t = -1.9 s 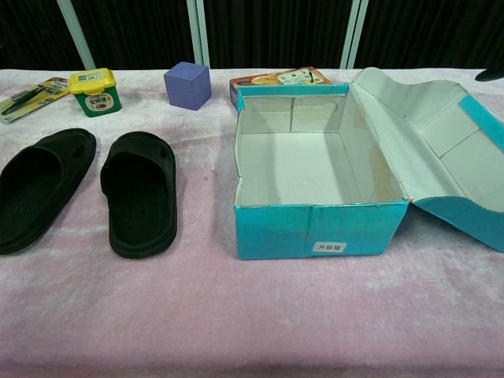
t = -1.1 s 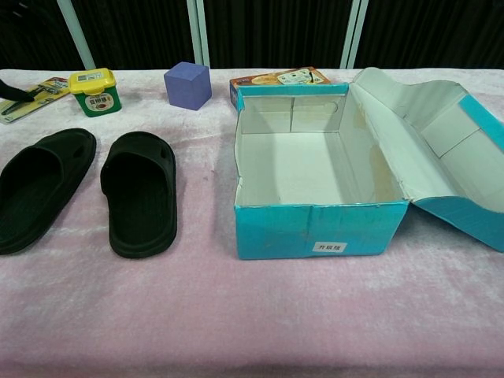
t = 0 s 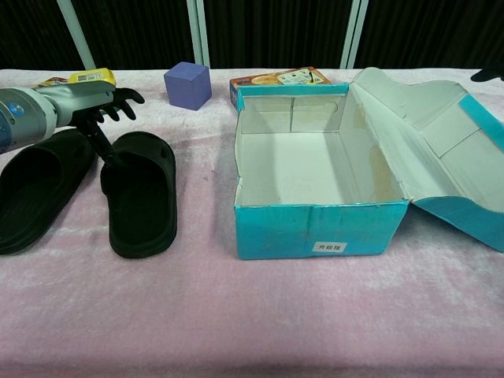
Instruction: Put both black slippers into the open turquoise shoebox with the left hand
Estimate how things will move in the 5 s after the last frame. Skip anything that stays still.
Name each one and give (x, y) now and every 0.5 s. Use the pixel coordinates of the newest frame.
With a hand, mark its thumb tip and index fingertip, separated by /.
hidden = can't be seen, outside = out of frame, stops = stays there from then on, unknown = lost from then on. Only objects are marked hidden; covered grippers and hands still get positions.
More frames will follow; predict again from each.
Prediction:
black slipper: (139, 194) (141, 195) (151, 197) (164, 159) (190, 45) (322, 42) (364, 96) (358, 125) (364, 147) (357, 143) (359, 143)
left robot hand: (127, 169)/(144, 102) (134, 170)/(149, 116) (144, 164)/(161, 132) (153, 121)/(165, 102) (171, 0)/(184, 0) (303, 8)/(307, 4) (349, 50)/(349, 27) (347, 90)/(353, 52) (347, 126)/(360, 82) (332, 136)/(361, 81) (352, 142)/(354, 76)
right robot hand: (502, 150)/(471, 79) (502, 195)/(464, 100) (502, 180)/(473, 94) (502, 146)/(487, 72) outside outside outside outside outside outside outside

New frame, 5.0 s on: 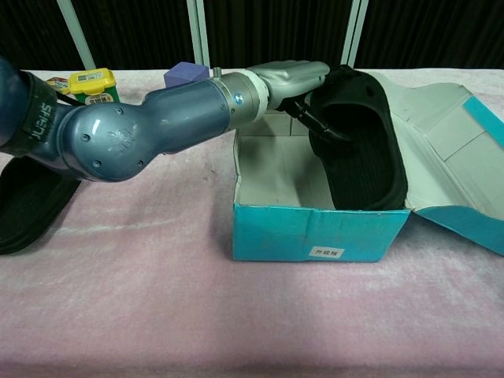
black slipper: (359, 143) (361, 144) (361, 144) (361, 146) (368, 160) stops
turquoise shoebox: (357, 169) (358, 172) (358, 172) (358, 172) (365, 173) stops
left robot hand: (352, 142)/(354, 76) (370, 92)/(347, 65) (378, 57)/(349, 53) (399, 68)/(367, 65) (390, 113)/(358, 100) (385, 113)/(355, 97) (363, 74)/(340, 54) (230, 97)/(236, 14) (77, 147)/(99, 66) (34, 166)/(59, 97) (60, 167)/(89, 110)

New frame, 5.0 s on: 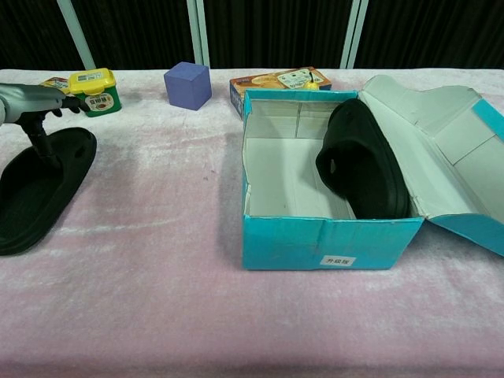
black slipper: (39, 190) (39, 191) (36, 203) (101, 136) (193, 83) (286, 89) (320, 134) (320, 159) (289, 167) (295, 162) (295, 166)
left robot hand: (60, 167)/(89, 110) (62, 173)/(94, 121) (57, 173)/(81, 130) (104, 98)/(130, 62) (186, 37)/(212, 11) (276, 43)/(295, 9) (311, 92)/(329, 44) (313, 128)/(332, 76) (283, 148)/(306, 100) (297, 143)/(306, 80) (299, 113)/(292, 67)

